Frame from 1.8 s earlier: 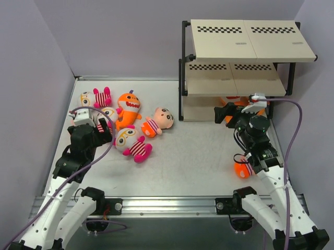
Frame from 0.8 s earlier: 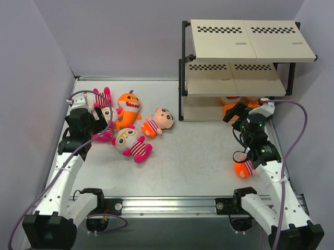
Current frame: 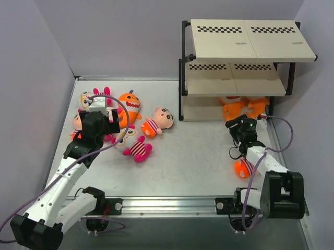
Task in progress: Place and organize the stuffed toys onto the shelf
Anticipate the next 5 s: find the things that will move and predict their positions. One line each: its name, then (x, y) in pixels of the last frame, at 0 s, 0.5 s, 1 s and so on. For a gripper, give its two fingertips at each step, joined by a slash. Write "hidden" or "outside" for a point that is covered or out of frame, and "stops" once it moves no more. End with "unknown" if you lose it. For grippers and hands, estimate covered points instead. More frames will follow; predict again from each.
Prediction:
orange shark plush: (128, 109) (128, 109) (128, 109) (128, 109) (128, 109) (128, 109) (129, 109) (130, 109) (133, 107) (142, 100) (151, 103)
robot's left gripper: (95, 121)/(115, 120) (95, 122)/(115, 121) (94, 122)/(114, 121) (94, 122)/(114, 121) (96, 122)/(116, 122) (100, 121)/(118, 118) (110, 98)/(125, 95) (121, 105)/(131, 103) (130, 100)/(130, 100) (129, 78)/(129, 78) (144, 96)/(144, 96)
robot's right gripper: (228, 122)/(233, 131) (227, 118)/(232, 125) (226, 116)/(230, 123) (225, 115)/(229, 122) (228, 112)/(239, 125) (223, 116)/(240, 125) (215, 119)/(233, 123) (213, 121)/(231, 124) (205, 125)/(222, 125) (183, 129)/(199, 126) (166, 127)/(179, 123)

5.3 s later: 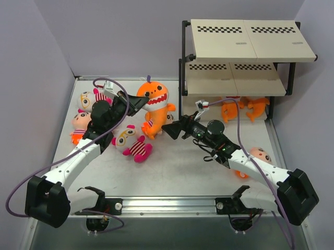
orange shark plush: (156, 107) (160, 109) (163, 110) (174, 122) (188, 126) (198, 120) (199, 115) (200, 111) (202, 108) (202, 105) (205, 105)
robot's left gripper: (148, 98)/(148, 98) (152, 99)/(152, 99) (154, 102)/(154, 102) (146, 108)/(154, 105) (121, 112)/(134, 110) (101, 117)/(118, 116) (98, 119)/(115, 119) stops
robot's right gripper: (162, 126)/(172, 122) (161, 127)/(169, 124) (165, 126)/(166, 126) (178, 132)/(179, 132) (189, 142)/(190, 142) (195, 130)/(197, 130) (195, 126)/(196, 126) (196, 121)/(197, 121) (200, 118)/(202, 119) (199, 114)/(203, 117) (200, 118)/(206, 122)

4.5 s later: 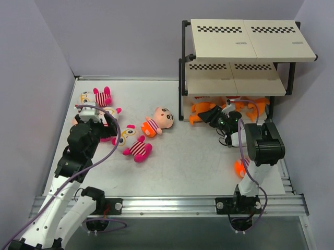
robot's right gripper: (199, 114)/(204, 117) (200, 118)/(207, 122) (200, 118)/(207, 124) (203, 114)/(209, 122) (202, 115)/(207, 121) (203, 116)/(204, 117) (198, 113)/(199, 114) stops

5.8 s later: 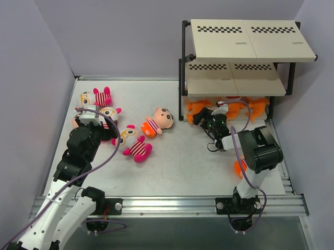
robot's left gripper: (99, 120)/(116, 120) (98, 120)/(115, 120) (98, 121)/(115, 121) (100, 123)/(117, 123) (102, 124)/(119, 125) stops
robot's right gripper: (194, 116)/(205, 119) (197, 115)/(211, 119) (223, 108)/(241, 115) (232, 119)/(251, 129) (233, 125)/(247, 135) (238, 115)/(246, 124) (235, 112)/(240, 117) (234, 111)/(238, 115) (234, 108)/(237, 112) (232, 108)/(238, 114) (242, 105)/(250, 114)

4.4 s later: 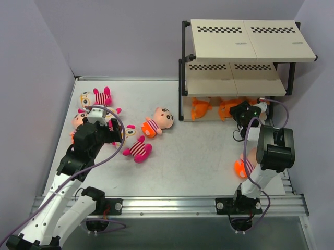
boy doll in orange shorts: (253, 163) (253, 163) (253, 163) (253, 163) (253, 162) (243, 156) (218, 143) (183, 134) (159, 138) (155, 136) (153, 131)
robot's left gripper: (104, 125)/(121, 126) (103, 125)/(120, 126) (103, 124)/(120, 126) (105, 126)/(122, 128) (106, 126)/(123, 128) (107, 126)/(124, 129) (113, 127)/(129, 131) (121, 129)/(136, 133) (134, 127)/(145, 127) (143, 128)/(149, 128) (145, 127)/(145, 127)
robot's right gripper: (232, 108)/(237, 113) (239, 105)/(248, 113) (239, 108)/(254, 121) (255, 135)/(268, 153) (257, 150)/(266, 169) (252, 150)/(258, 159) (217, 135)/(223, 138) (177, 127)/(184, 126) (154, 135)/(161, 130) (149, 133)/(158, 127) (148, 139)/(164, 128)

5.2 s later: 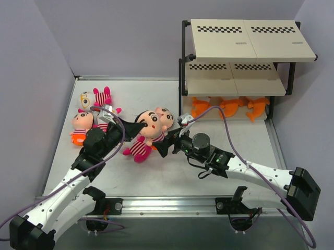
boy doll in orange shorts: (152, 129) (154, 122) (155, 119) (157, 117) (159, 119) (166, 119) (193, 109) (238, 88) (257, 83) (266, 77) (270, 74)
robot's left gripper: (143, 123)/(143, 123) (144, 117)/(144, 117) (146, 114)/(146, 114) (146, 112)/(146, 112) (148, 116)/(148, 116) (146, 119)/(150, 118) (129, 112)/(142, 112) (109, 118)/(127, 120) (107, 122)/(126, 126) (108, 123)/(127, 127) (110, 125)/(129, 129)
robot's right gripper: (153, 143)/(168, 132) (158, 143)/(173, 134) (165, 135)/(174, 131) (165, 133)/(173, 130) (166, 132)/(173, 130) (175, 130)/(176, 130) (201, 122)/(203, 122) (247, 98)/(249, 100) (261, 95)/(263, 96) (267, 88)/(269, 89) (274, 82)/(277, 85)

